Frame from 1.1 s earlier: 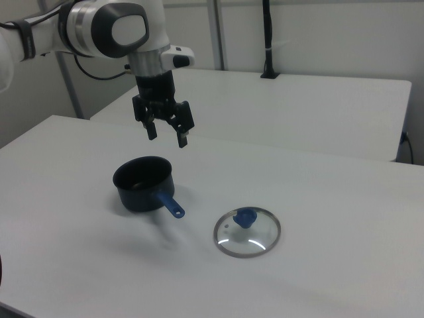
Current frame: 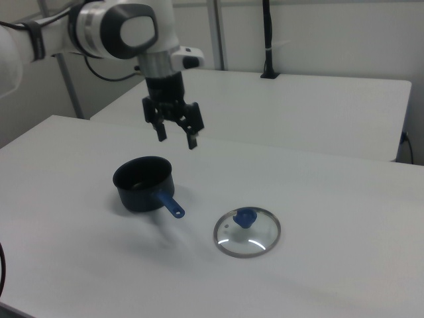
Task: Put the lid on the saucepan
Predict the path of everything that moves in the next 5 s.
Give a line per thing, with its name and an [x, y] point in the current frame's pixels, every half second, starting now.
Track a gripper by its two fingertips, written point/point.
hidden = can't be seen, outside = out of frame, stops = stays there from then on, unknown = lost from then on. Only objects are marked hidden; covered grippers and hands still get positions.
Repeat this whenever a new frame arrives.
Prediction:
glass lid with blue knob: [247, 231] [247, 231] [247, 231] [247, 231] [231, 219] [193, 190] [156, 161] [145, 164] [141, 168] stops
robot gripper: [162, 140]/[193, 148] [204, 177]/[236, 184] [229, 202]/[258, 208] [233, 214]/[257, 219] [219, 209]/[240, 212] [182, 181]/[202, 183] [145, 153]/[163, 154] [133, 154]/[153, 153] [131, 151]/[153, 150] [139, 132]/[165, 134] [146, 115]/[176, 120]

